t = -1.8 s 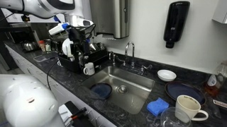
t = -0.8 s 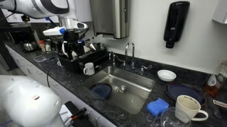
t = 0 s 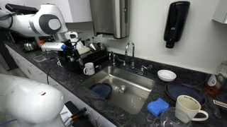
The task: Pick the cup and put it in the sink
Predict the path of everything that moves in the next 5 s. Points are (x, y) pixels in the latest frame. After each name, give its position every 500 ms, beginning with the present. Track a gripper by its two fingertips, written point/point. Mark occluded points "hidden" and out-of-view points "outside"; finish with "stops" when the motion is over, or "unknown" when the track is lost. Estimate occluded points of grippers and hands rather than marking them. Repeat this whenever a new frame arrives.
gripper: (78, 63)/(69, 62) (82, 68)/(73, 67) (83, 69)/(74, 68) (84, 69)/(75, 68) (83, 66)/(74, 66) (81, 67)/(72, 67) (84, 69)/(75, 69) (86, 70)/(77, 70) (87, 68)/(79, 68) (89, 69)/(81, 69) (90, 70)/(84, 70)

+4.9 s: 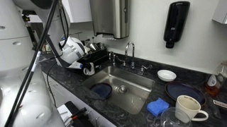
white mug: (89, 69) (91, 68) (98, 67) (105, 66) (111, 65) (119, 75) (121, 82) (121, 82) (121, 82) (125, 84) (129, 86)
gripper: (90, 70)/(83, 69) (90, 72)/(87, 71) (90, 72)/(88, 72) (97, 66)/(96, 66) (108, 70)/(107, 69) (116, 81)/(115, 80) (116, 87)/(115, 86) (116, 87)/(114, 86) (116, 87)/(114, 86) (120, 88)/(119, 87) (126, 92)/(124, 91)

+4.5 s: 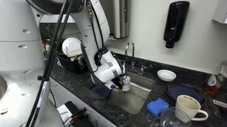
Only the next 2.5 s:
white mug: (126, 84) (129, 86) (132, 89) (135, 90) stops
gripper: (121, 88)/(119, 87) (126, 92)/(125, 91) (129, 93)/(128, 92) (130, 95)/(128, 93) (132, 96)/(127, 92) (129, 100)/(123, 95)

